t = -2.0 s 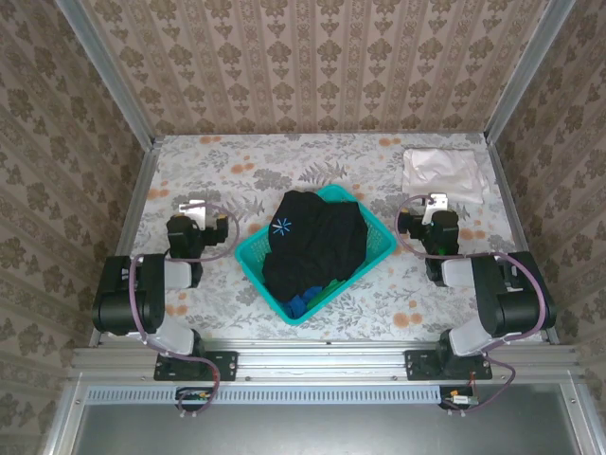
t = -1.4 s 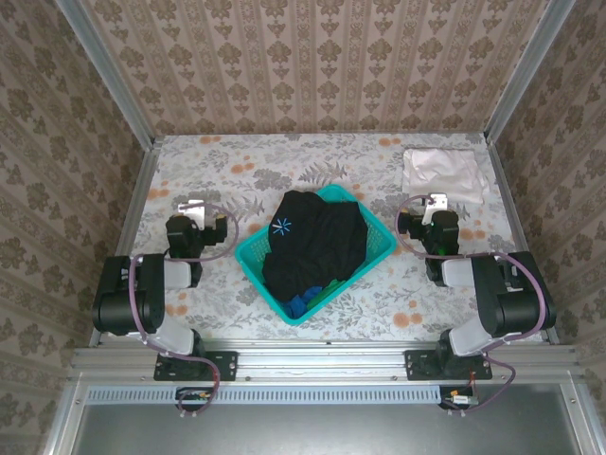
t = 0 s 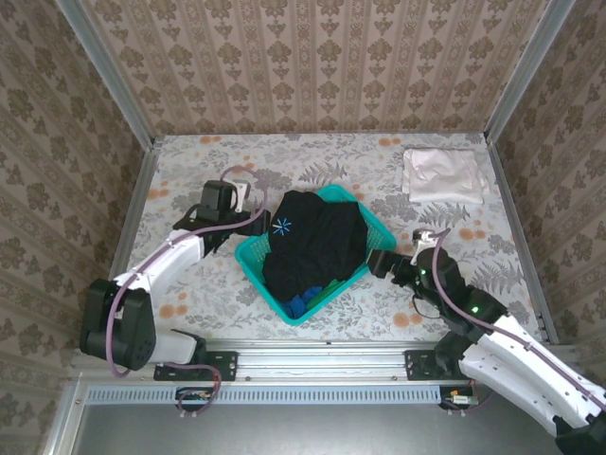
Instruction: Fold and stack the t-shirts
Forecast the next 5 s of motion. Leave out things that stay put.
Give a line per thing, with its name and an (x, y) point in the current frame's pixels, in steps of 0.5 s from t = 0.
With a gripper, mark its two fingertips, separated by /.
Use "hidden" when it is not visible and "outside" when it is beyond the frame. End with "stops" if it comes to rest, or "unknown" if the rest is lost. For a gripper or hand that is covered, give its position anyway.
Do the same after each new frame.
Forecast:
teal plastic basket: (315, 254) (312, 253) (280, 234) (274, 230) (274, 230) (218, 217) (176, 190) (165, 180) (163, 175) (160, 170) (160, 170)
black t-shirt with blue star: (313, 243) (312, 242) (278, 230) (269, 226) (269, 226) (213, 211) (171, 181) (161, 173) (159, 171) (157, 169) (160, 161)
blue t-shirt: (309, 265) (307, 264) (283, 245) (278, 242) (278, 242) (222, 227) (181, 197) (170, 186) (168, 179) (166, 172) (166, 172)
green t-shirt: (319, 275) (317, 274) (291, 248) (286, 243) (286, 243) (227, 229) hidden hidden hidden (167, 179) (167, 179)
robot's left gripper: (232, 212)/(263, 216) (201, 223)/(233, 219) (221, 211)/(252, 214) (301, 227)/(324, 236) (314, 232)/(324, 235) (258, 220)/(262, 221) (214, 193)/(218, 195) (203, 174)/(207, 175) (194, 161)/(209, 167) (147, 139)/(181, 137) (165, 157)/(166, 157)
robot's right gripper: (372, 253)/(401, 258) (347, 263)/(363, 268) (320, 217)/(330, 221) (393, 195)/(412, 210) (433, 221)/(455, 241) (436, 228)/(455, 246) (439, 227)/(458, 244) (443, 226)/(461, 244) (443, 226)/(461, 244) (438, 228)/(456, 245) (422, 231)/(440, 243)

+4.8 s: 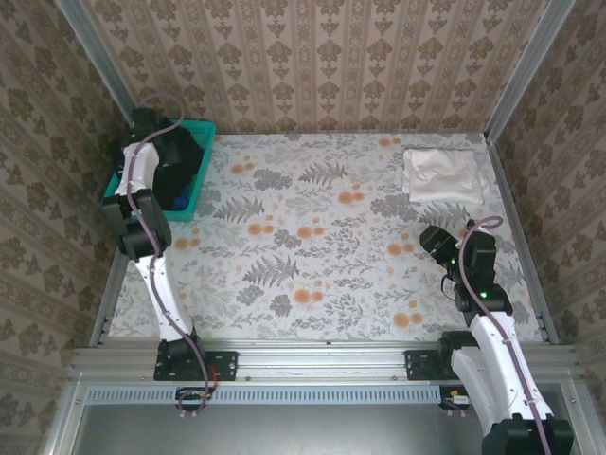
black t-shirt with blue star: (159, 165) (161, 155) (169, 133) (282, 133) (305, 223) (304, 222) (301, 217) (289, 209) (298, 213) (301, 218) (301, 220)
robot's left gripper: (152, 164)/(172, 158) (164, 136)/(165, 136) (165, 85)/(165, 84) (243, 82)/(243, 82) (241, 203)/(266, 203) (268, 277)/(291, 283) (254, 268)/(255, 268) (202, 231)/(202, 231) (179, 208)/(179, 208) (205, 226)/(206, 226) (201, 227)/(201, 227)
robot's right gripper: (428, 230)/(446, 244) (407, 231)/(426, 240) (379, 222)/(398, 226) (354, 226)/(371, 223) (363, 239)/(383, 241) (363, 244)/(383, 246) (332, 208)/(349, 206) (321, 209)/(334, 204) (351, 194)/(352, 194) (370, 213)/(386, 211) (374, 236)/(393, 239)

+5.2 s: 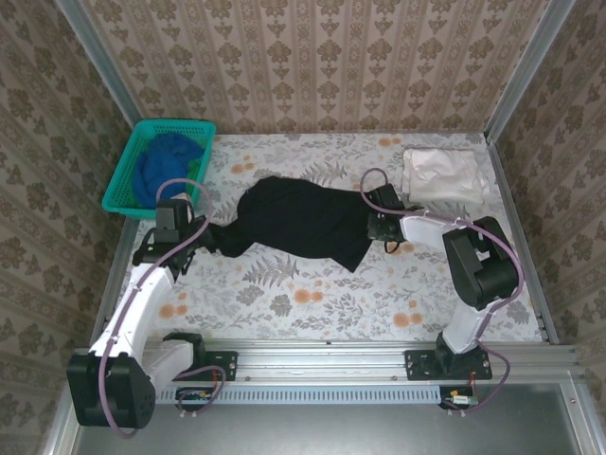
robot's right gripper: (377, 229)/(381, 230) (354, 187)/(361, 187) (360, 215)/(376, 214) (356, 225)/(365, 226) (348, 215)/(360, 216) (357, 216)/(359, 216) (370, 218)/(376, 218) (356, 228)/(369, 227) (339, 220)/(357, 214) (357, 231)/(364, 230) (357, 236)/(370, 234)

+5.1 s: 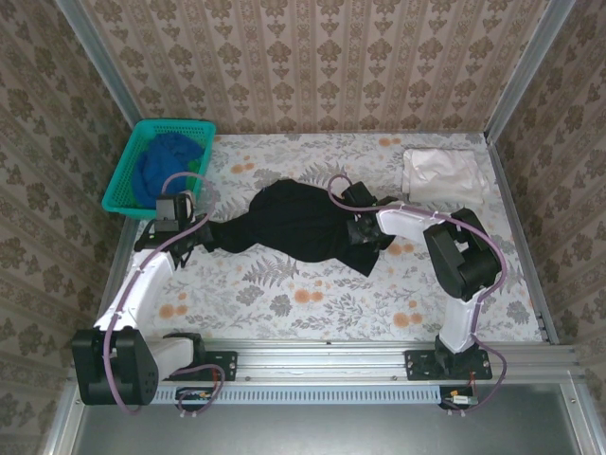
black t-shirt with blue star: (305, 225) (305, 225) (303, 215) (295, 166) (287, 116) (296, 150) (312, 223) stops
folded white t-shirt: (445, 175) (445, 175) (445, 175) (445, 175) (445, 175) (445, 175) (445, 175) (445, 175) (448, 176) (457, 176) (465, 175)
robot's left gripper: (201, 227)/(202, 227) (201, 227)/(202, 227) (203, 227)/(204, 227) (180, 116)/(180, 116) (161, 23)/(162, 23) (184, 173)/(185, 173) (212, 258)/(229, 255) (219, 221)/(239, 216) (223, 213)/(239, 208) stops
robot's right gripper: (356, 236)/(371, 233) (360, 230)/(363, 229) (359, 218)/(360, 218) (390, 134)/(391, 134) (419, 55)/(420, 55) (425, 194)/(426, 195) (422, 234)/(437, 239) (363, 236)/(380, 238) (384, 228)/(403, 234) (387, 177)/(403, 182) (418, 175)/(435, 182)

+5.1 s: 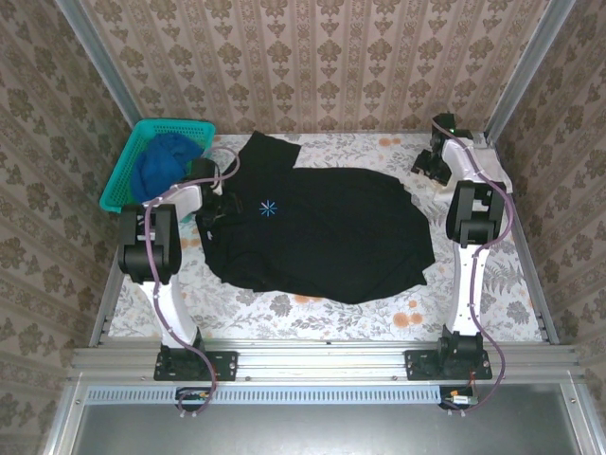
robot's left gripper: (223, 214)/(237, 210) (229, 207)/(243, 203) (230, 203)/(243, 200) (233, 192)/(248, 189) (233, 262)/(253, 260) (247, 285)/(248, 285) (242, 281)/(242, 281) (238, 310)/(239, 309) (224, 297)/(248, 291) (243, 221)/(261, 216) (258, 182)/(274, 179)
robot's right gripper: (418, 173)/(435, 181) (385, 177)/(403, 180) (403, 176)/(404, 176) (402, 159)/(420, 160) (407, 261)/(428, 265) (413, 275)/(421, 278) (431, 264)/(432, 264) (425, 254)/(438, 259) (367, 232)/(381, 233) (375, 222)/(389, 224) (379, 217)/(393, 221)

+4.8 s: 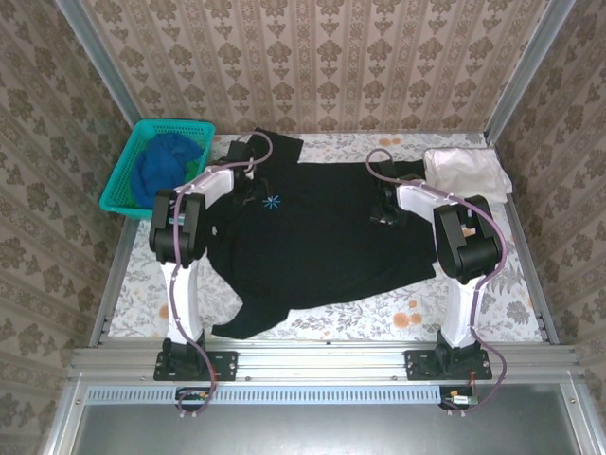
black t-shirt with blue star: (316, 231) (317, 219) (317, 219) (317, 219) (317, 219) (317, 219) (317, 220) stops
robot's left gripper: (250, 200)/(267, 196) (256, 185)/(275, 182) (223, 261)/(246, 254) (239, 288)/(240, 287) (235, 265)/(249, 258) (210, 262)/(226, 251) (219, 237)/(222, 235) (205, 217)/(205, 217) (202, 233)/(202, 233) (204, 229)/(204, 229) (206, 226)/(206, 226)
robot's right gripper: (379, 219)/(392, 222) (369, 218)/(385, 221) (304, 276)/(318, 261) (273, 322)/(275, 300) (265, 320)/(266, 300) (261, 319)/(262, 299) (262, 310)/(262, 309) (267, 302)/(267, 301) (264, 322)/(262, 308) (259, 322)/(255, 308) (261, 311)/(261, 310)

